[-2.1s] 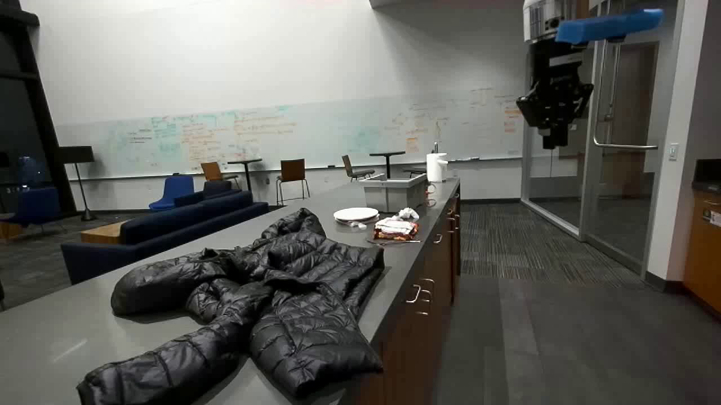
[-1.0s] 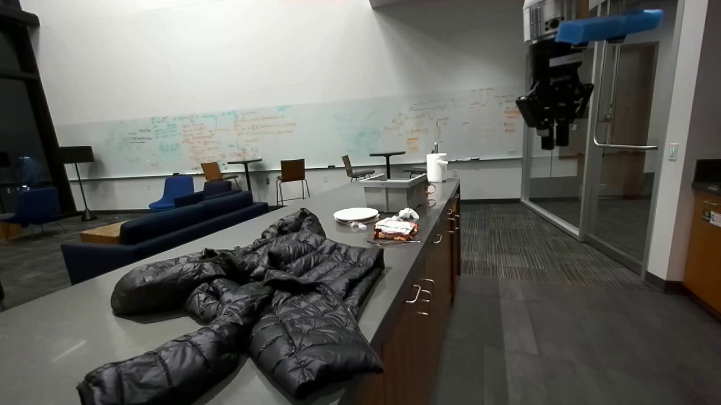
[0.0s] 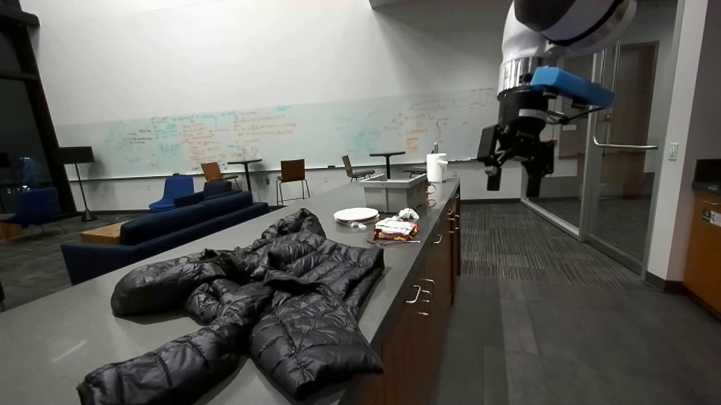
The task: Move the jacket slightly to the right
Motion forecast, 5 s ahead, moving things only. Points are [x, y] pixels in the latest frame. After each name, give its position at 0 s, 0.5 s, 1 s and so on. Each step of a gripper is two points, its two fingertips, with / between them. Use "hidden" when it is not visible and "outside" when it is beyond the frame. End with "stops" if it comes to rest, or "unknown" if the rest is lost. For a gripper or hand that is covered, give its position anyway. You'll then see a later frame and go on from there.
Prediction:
gripper: [531, 199]/[494, 192] [492, 226]/[460, 209] [461, 262]/[430, 244] [443, 294]/[410, 280] [439, 297]/[406, 284] [421, 304]/[394, 285] [404, 351]/[384, 332] [385, 380]/[370, 360] [374, 399]/[359, 378] [375, 390]/[359, 372] [378, 379]/[361, 364]

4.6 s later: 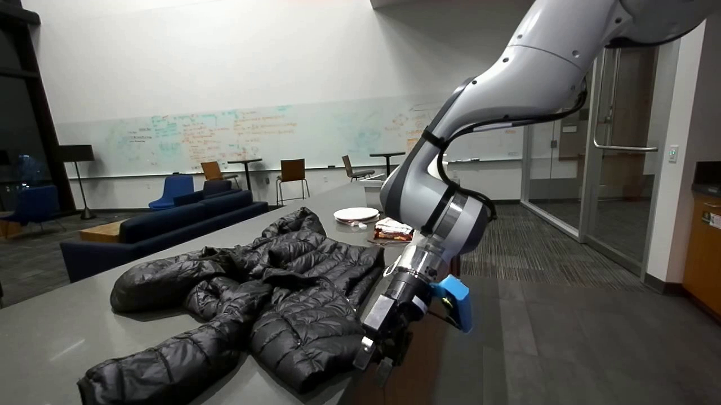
gripper: [375, 386]/[359, 369] [379, 378]/[362, 363] [387, 369]/[368, 352] [393, 362]/[374, 345] [398, 363]/[379, 345] [395, 362]/[378, 346] [386, 361]/[371, 345] [377, 365]/[369, 357] [371, 362]/[371, 362] [353, 343]/[353, 342] [324, 308]/[324, 307]

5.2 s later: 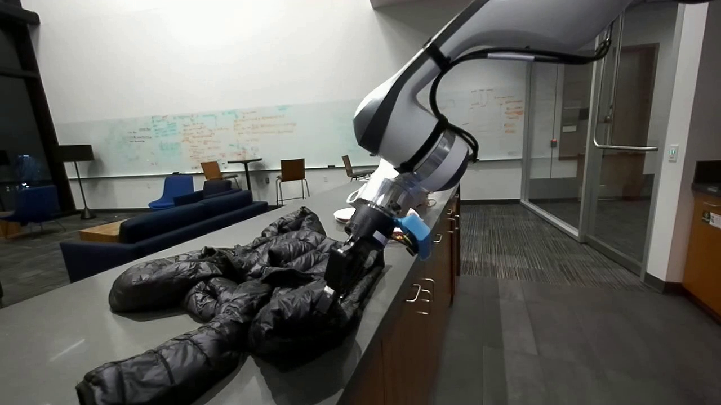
gripper: [322, 313]/[321, 313] [349, 361]/[348, 362] [352, 320]/[351, 320] [347, 296]/[346, 297] [343, 261]/[342, 262] [358, 241]/[357, 241] [373, 237]/[372, 236] [387, 244]/[374, 242] [394, 241]/[371, 238] [392, 227]/[370, 223] [382, 226]/[359, 217]

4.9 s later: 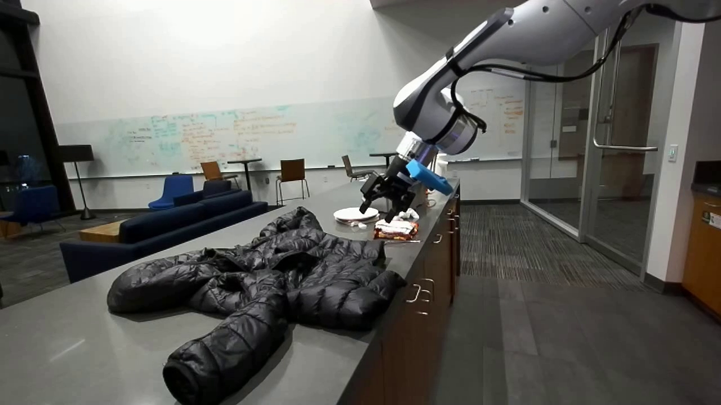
gripper: [384, 224]/[361, 215] [369, 245]/[346, 231] [356, 266]/[333, 250] [343, 292]/[319, 276] [319, 320]/[293, 305] [310, 340]/[283, 329] [309, 342]/[281, 329] [279, 344]/[250, 317] [250, 352]/[220, 321] [243, 321]/[205, 302] [244, 331]/[198, 332]

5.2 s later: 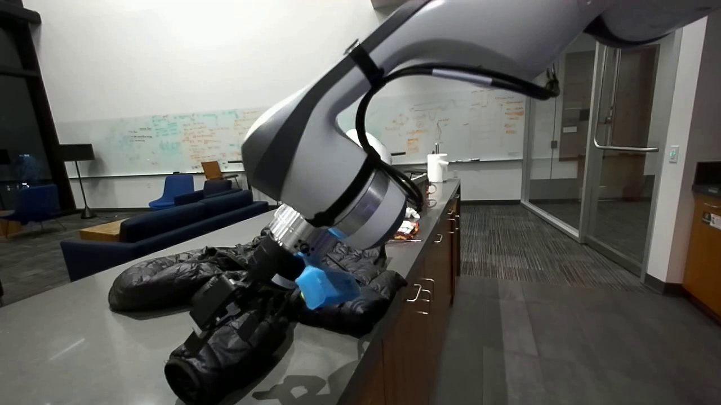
black puffer jacket: [260, 294] [260, 294] [260, 294] [260, 295] [260, 296] [258, 297] [258, 292] [261, 280] [263, 272] [266, 269] [269, 271]
gripper: [240, 335]/[195, 344] [232, 328]/[195, 351] [227, 342]/[197, 378] [221, 357]/[192, 399] [214, 373]/[191, 404] [198, 385]/[194, 391] [179, 362]/[178, 362] [177, 280]/[176, 280] [207, 197]/[206, 197] [266, 148]/[266, 147] [305, 168]/[305, 168]

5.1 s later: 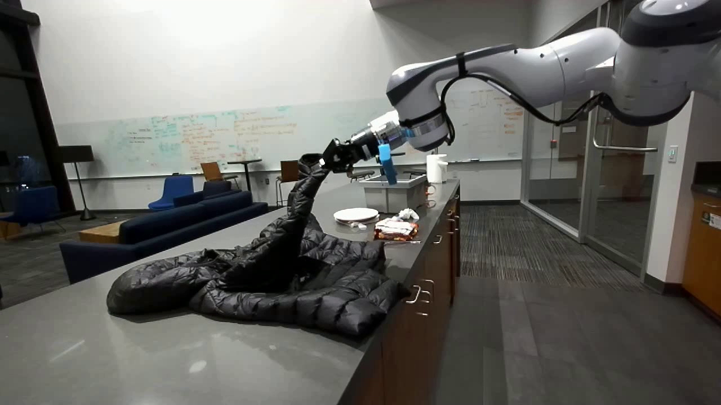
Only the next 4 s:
gripper: [313, 173]/[312, 172] [333, 186]/[332, 186] [344, 199]/[344, 199] [350, 205]/[347, 201] [355, 207]/[344, 194] [356, 205]/[343, 187] [332, 194]/[323, 168] [318, 190]/[312, 159] [314, 187]/[309, 154]

